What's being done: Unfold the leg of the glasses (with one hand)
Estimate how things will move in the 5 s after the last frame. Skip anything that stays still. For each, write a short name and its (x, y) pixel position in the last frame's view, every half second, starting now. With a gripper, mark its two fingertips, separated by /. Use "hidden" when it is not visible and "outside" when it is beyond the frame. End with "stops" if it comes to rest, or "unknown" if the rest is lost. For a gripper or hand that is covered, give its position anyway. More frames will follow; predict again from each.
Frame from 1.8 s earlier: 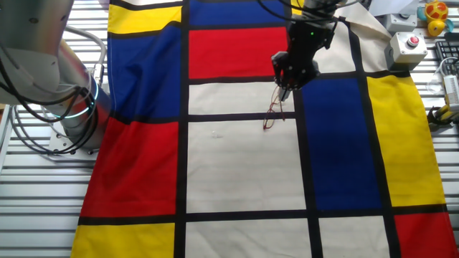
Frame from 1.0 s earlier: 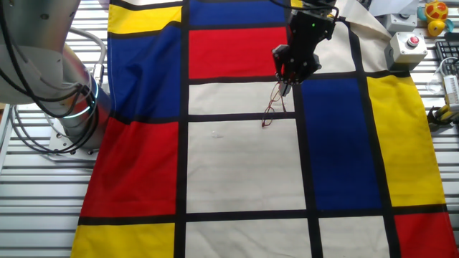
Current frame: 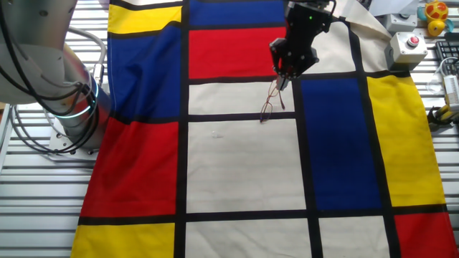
red-framed glasses: (271, 100) (269, 96) (269, 94) (268, 93) stops
gripper: (280, 92)/(280, 92) (277, 87)/(277, 88) (278, 85)/(278, 85) (277, 83)/(278, 83) (278, 81)/(278, 81) (278, 79)/(278, 79) (278, 78)/(278, 78) (276, 79)/(278, 79) (274, 80)/(281, 81) (272, 85)/(280, 86) (266, 92)/(274, 94)

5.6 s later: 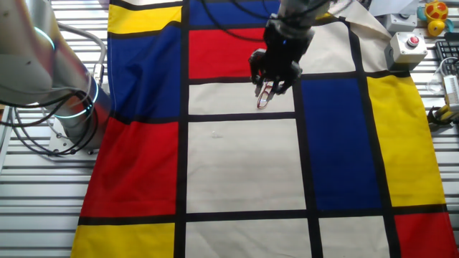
gripper: (259, 98)/(266, 102) (259, 98)/(265, 103) (262, 98)/(268, 103) (265, 99)/(271, 103) (267, 102)/(273, 106) (266, 106)/(273, 110) (266, 107)/(273, 110) (267, 106)/(273, 109) (266, 100)/(273, 103) (266, 92)/(272, 95) (265, 90)/(271, 94)

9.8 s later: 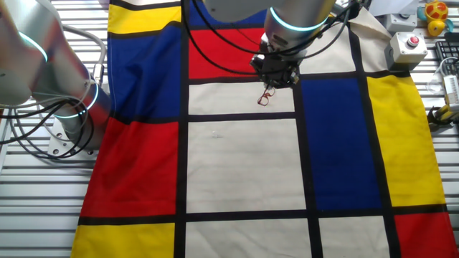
red-framed glasses: (267, 95) (268, 95) (268, 92) (268, 90) (269, 86) (271, 87) (271, 90) stops
gripper: (269, 89)/(270, 89) (272, 86)/(273, 86) (274, 80)/(275, 81) (275, 76)/(275, 76) (276, 74)/(277, 74) (277, 74)/(278, 75) (278, 77)/(278, 78) stops

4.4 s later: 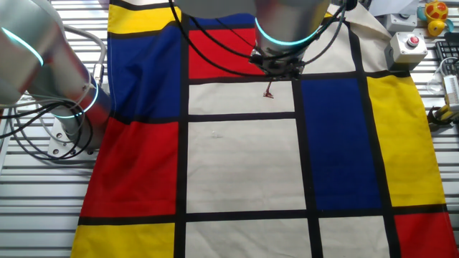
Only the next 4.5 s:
red-framed glasses: (269, 92) (271, 91) (272, 91) (275, 94) (277, 103) stops
gripper: (274, 78)/(274, 78) (275, 78)/(275, 78) (275, 79)/(275, 79) (279, 83)/(279, 83) (277, 83)/(281, 84) (274, 82)/(282, 83) (271, 73)/(274, 74) (273, 69)/(273, 69) (273, 64)/(273, 64) (272, 60)/(272, 60)

